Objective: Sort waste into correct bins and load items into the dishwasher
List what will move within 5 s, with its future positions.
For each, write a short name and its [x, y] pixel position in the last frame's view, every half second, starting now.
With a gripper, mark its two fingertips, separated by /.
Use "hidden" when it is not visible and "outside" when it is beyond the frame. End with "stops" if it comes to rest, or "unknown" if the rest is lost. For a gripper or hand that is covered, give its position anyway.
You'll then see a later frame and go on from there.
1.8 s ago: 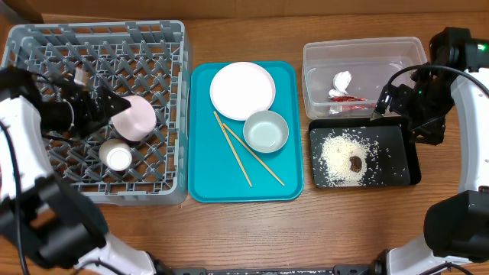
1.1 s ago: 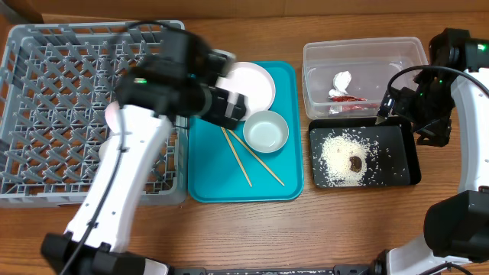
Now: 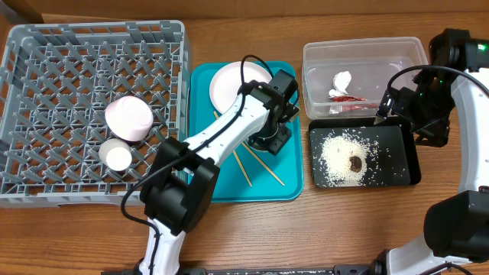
pale grey bowl: [266, 131] [241, 117] [214, 95] [186, 73] [149, 55] [141, 65] [136, 76] stops
wooden chopstick: [254, 154] [248, 159] stops
robot's left gripper: [264, 140]/[277, 149] [268, 146]/[268, 146] [268, 115]/[269, 115] [195, 68]/[195, 68] [153, 51]/[153, 51] [135, 63]/[136, 59] [101, 88]/[104, 69] [72, 92]/[91, 70] [107, 110]/[137, 83] [135, 135]/[176, 113] [191, 150]/[229, 132]

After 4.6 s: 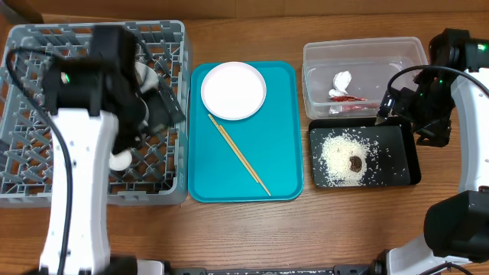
wooden chopstick: [233, 149] [233, 149] [233, 149] [231, 151] [229, 153] [227, 155] [223, 157] [214, 144] [192, 121] [164, 115] [166, 127]
wooden chopstick: [245, 160] [245, 160] [245, 160] [247, 160] [250, 159] [253, 157] [258, 153] stops
robot's left gripper: [138, 143]/[179, 121] [198, 152]/[234, 135] [208, 167]/[241, 154] [209, 169]/[241, 158] [205, 176]/[238, 166] [213, 169]/[241, 159] [225, 168]/[228, 167] [219, 166]/[220, 166] [186, 128]/[186, 128] [164, 123]/[165, 122] [178, 126]/[199, 122]

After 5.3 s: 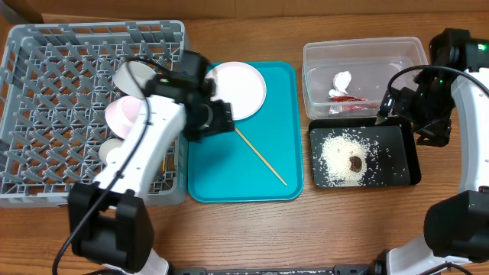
wooden chopstick: [258, 153] [258, 153] [254, 155] [251, 157] [221, 143] [184, 124] [166, 115] [165, 125] [167, 131] stops
robot's left gripper: [209, 133]/[235, 127] [246, 151]/[268, 145] [251, 157]/[256, 156] [251, 158]/[251, 158] [250, 156]/[250, 156] [184, 124]/[184, 124] [164, 111]/[165, 111] [165, 117]/[173, 117] [171, 111]/[189, 111] [226, 83]/[249, 91] [243, 110]/[263, 120]

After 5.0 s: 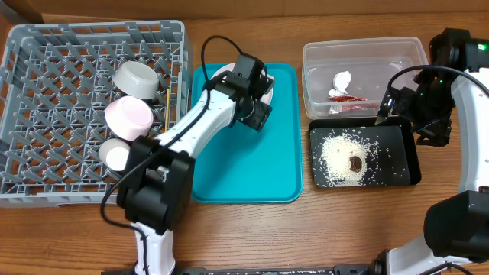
pale pink plate: [240, 92] [235, 101] [222, 106] [211, 79] [185, 63] [179, 56] [181, 60] [177, 70] [174, 76] stops
robot's left gripper: [243, 110]/[263, 120] [246, 128]/[250, 130] [252, 118]/[252, 118] [239, 72]/[239, 72] [196, 49]/[196, 49] [195, 46]/[195, 46] [195, 49]/[195, 49] [180, 59]/[182, 59] [147, 73]/[171, 59] [123, 107]/[159, 91] [122, 117]/[161, 102]
robot's right gripper: [377, 124]/[417, 142] [377, 124]/[417, 141] [377, 124]/[417, 141] [377, 124]/[417, 141] [377, 124]/[417, 141] [377, 124]/[417, 141] [377, 124]/[417, 141] [377, 124]/[417, 141] [377, 123]/[417, 141] [332, 92]/[367, 101] [316, 98]/[354, 100]

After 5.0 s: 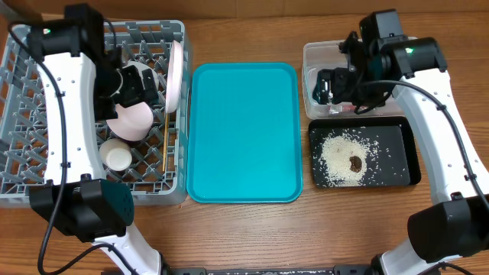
robot's left gripper: [122, 117]/[161, 102] [127, 148]/[169, 138] [119, 168]/[163, 157] [121, 168]/[165, 158] [126, 167]/[168, 157] [132, 168]/[172, 158] [137, 172]/[176, 163] stops
robot's right gripper: [316, 98]/[354, 100] [332, 101]/[372, 103] [342, 133]/[382, 130] [341, 147]/[381, 145] [337, 148]/[376, 146] [355, 141]/[399, 137] [359, 141]/[404, 133] [360, 150]/[403, 144] [348, 158]/[389, 152] stops

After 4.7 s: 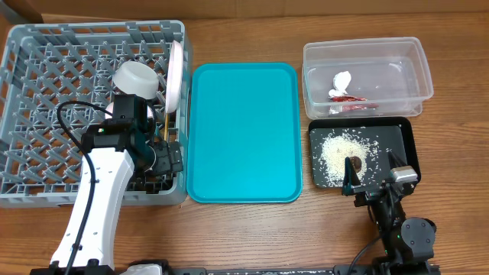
robot's left gripper: [139, 173]/[177, 164] [139, 173]/[177, 164] [139, 173]/[177, 164] [129, 161]/[169, 151] [137, 169]/[175, 163] [136, 163]/[175, 159] [138, 161]/[178, 161] stops

